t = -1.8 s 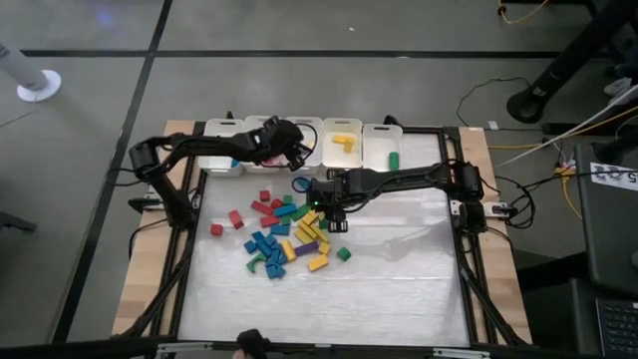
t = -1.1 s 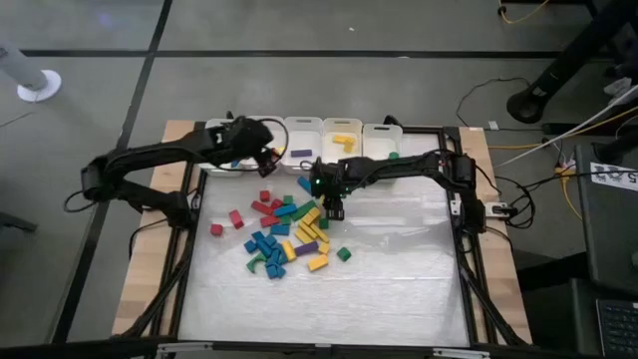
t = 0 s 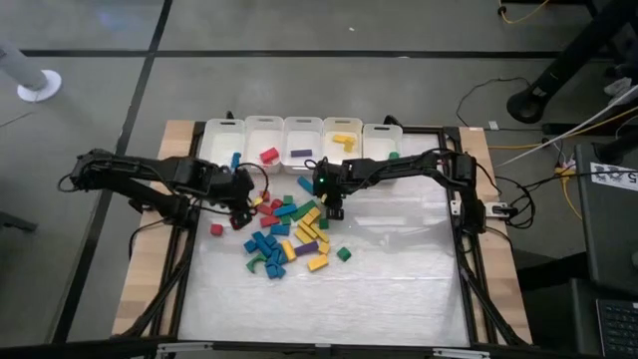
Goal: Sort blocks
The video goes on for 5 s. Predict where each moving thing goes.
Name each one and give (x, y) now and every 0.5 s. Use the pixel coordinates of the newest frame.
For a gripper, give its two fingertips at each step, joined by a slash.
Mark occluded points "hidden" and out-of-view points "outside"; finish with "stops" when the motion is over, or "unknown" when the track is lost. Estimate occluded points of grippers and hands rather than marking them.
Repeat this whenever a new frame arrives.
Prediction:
green cube: (319, 200) hidden hidden hidden hidden (381, 156) stops
red rectangular block: hidden hidden hidden hidden hidden hidden hidden (235, 219) (234, 220) (233, 221) (257, 201)
robot's left gripper: (245, 197)/(251, 208) (236, 210)/(242, 221) (238, 215)/(244, 225) (240, 216)/(246, 226) (236, 218)/(242, 227) (232, 222)/(243, 225) (230, 225)/(241, 223) (234, 222)/(245, 219) (231, 225)/(242, 222) (233, 225)/(239, 224) (263, 208)/(268, 207)
robot's right gripper: (324, 203)/(325, 196) (328, 199)/(328, 192) (350, 176)/(350, 167) (371, 155)/(374, 147) (374, 151)/(379, 142) (369, 152)/(377, 138) (363, 150)/(371, 137) (362, 149)/(370, 136) stops

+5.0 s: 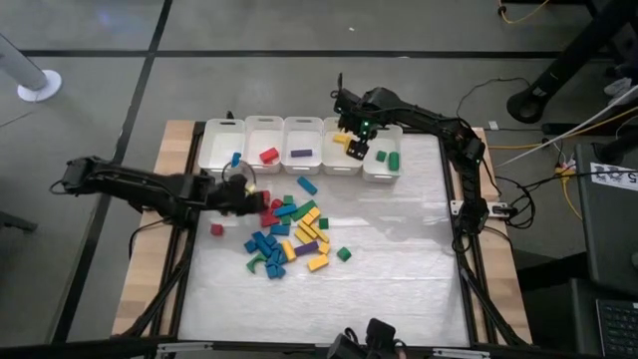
red rectangular block: (257, 201) (259, 162) (263, 139) (268, 150) stops
long blue block: (307, 185) (307, 185) (307, 185) (307, 185) (307, 185) (306, 185) (302, 185) (294, 182) (281, 168) (268, 160) (260, 179)
robot's left gripper: (263, 208)/(268, 207) (259, 160)/(264, 161) (260, 139)/(267, 143) (258, 138)/(267, 143) (255, 143)/(263, 148) (256, 150)/(264, 156) (258, 168)/(265, 175) (261, 180)/(267, 187) (261, 196)/(263, 204) (246, 167)/(250, 171) (246, 168)/(250, 170)
robot's right gripper: (358, 149)/(365, 134) (360, 155)/(366, 139) (336, 187)/(340, 170) (308, 197)/(314, 182) (307, 196)/(315, 182) (306, 195)/(314, 184) (306, 193)/(309, 188) (298, 188)/(301, 182) (276, 166)/(280, 160) (272, 165)/(274, 158) (264, 183)/(265, 175)

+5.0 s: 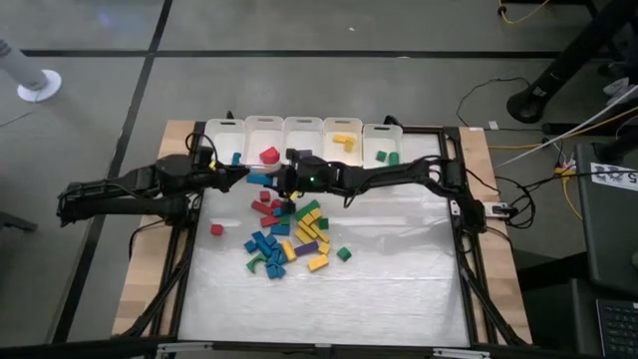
long blue block: (260, 179) (259, 176) (258, 174) (252, 169) (240, 158) (224, 149) hidden hidden hidden hidden hidden
robot's left gripper: (246, 168)/(250, 170) (250, 177)/(255, 180) (258, 175)/(261, 178) (259, 174)/(260, 175) (249, 163)/(251, 164) (223, 147)/(227, 148) (219, 147)/(227, 149) (220, 149)/(229, 151) (220, 149)/(229, 152) (226, 152)/(235, 155) (251, 163)/(257, 168)
robot's right gripper: (264, 183)/(265, 175) (262, 180)/(263, 172) (262, 180)/(263, 172) (262, 180)/(263, 170) (281, 165)/(287, 150) (309, 201)/(310, 189) (319, 212)/(317, 200) (316, 221)/(313, 210) (318, 223)/(315, 213) (321, 211)/(319, 203) (329, 177)/(327, 169)

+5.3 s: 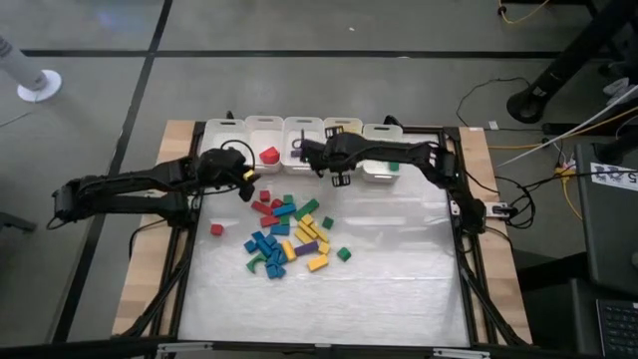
small red block: (264, 195) (264, 195) (265, 196) (266, 197) (267, 197) (271, 187) (269, 165) (260, 151) hidden hidden hidden
robot's left gripper: (255, 170)/(260, 176) (254, 183)/(258, 191) (257, 188)/(260, 198) (264, 191)/(266, 203) (263, 192)/(266, 203) (271, 187)/(273, 193) (269, 160)/(272, 167) (253, 144)/(258, 150) (247, 139)/(256, 147) stops
robot's right gripper: (338, 158)/(337, 150) (340, 161)/(340, 149) (339, 162)/(340, 149) (339, 162)/(339, 149) (337, 161)/(338, 148) (335, 169)/(335, 156) (339, 200)/(337, 187) (343, 213)/(340, 200) (347, 216)/(344, 203) (335, 226)/(328, 213) (333, 229)/(324, 218)

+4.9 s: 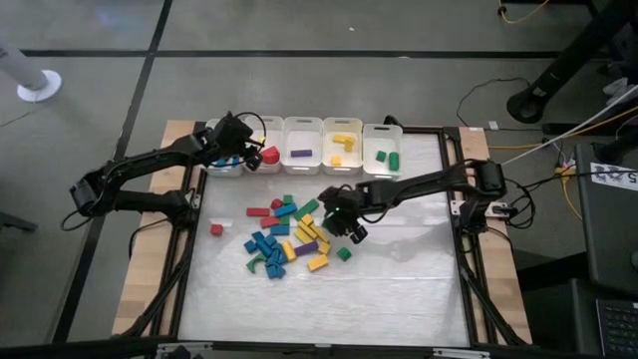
robot's left gripper: (247, 140)/(256, 148) (248, 141)/(257, 148) (248, 141)/(257, 148) (248, 141)/(257, 149) (248, 141)/(258, 149) (266, 163)/(272, 171) (274, 185)/(278, 194) (261, 224)/(263, 234) (248, 250)/(253, 259) (247, 259)/(253, 268) (249, 261)/(256, 269)
robot's right gripper: (333, 228)/(325, 217) (330, 226)/(321, 215) (331, 229)/(323, 218) (331, 230)/(323, 220) (334, 223)/(330, 216) (348, 194)/(344, 187) (381, 162)/(379, 154) (379, 163)/(380, 151) (373, 166)/(374, 153) (370, 166)/(371, 153) (365, 169)/(367, 157)

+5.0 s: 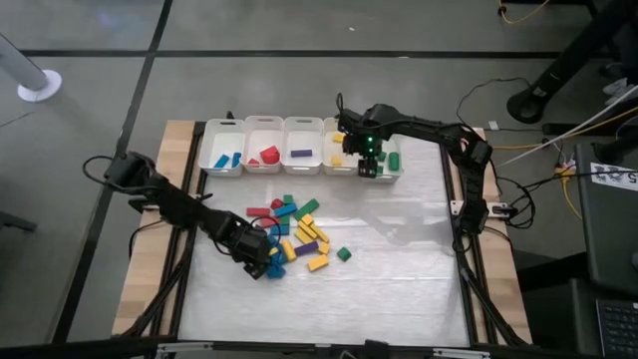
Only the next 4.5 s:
green arch block: hidden hidden (266, 246) (270, 240) (275, 234) (277, 231) (277, 231) (277, 231) hidden hidden
robot's left gripper: (249, 261)/(256, 269) (253, 263)/(254, 264) (262, 246)/(262, 247) (271, 229)/(272, 231) (277, 226)/(277, 227) (278, 226)/(278, 228) (278, 226)/(278, 227) (278, 225)/(278, 228) (278, 217)/(277, 227) (267, 209)/(268, 219)
robot's right gripper: (365, 169)/(367, 157) (329, 192)/(326, 179) (310, 227)/(302, 213) (284, 228)/(275, 214) (282, 235)/(273, 222) (284, 240)/(273, 227) (284, 242)/(274, 231) (280, 237)/(274, 230) (289, 220)/(284, 212) (328, 172)/(325, 164)

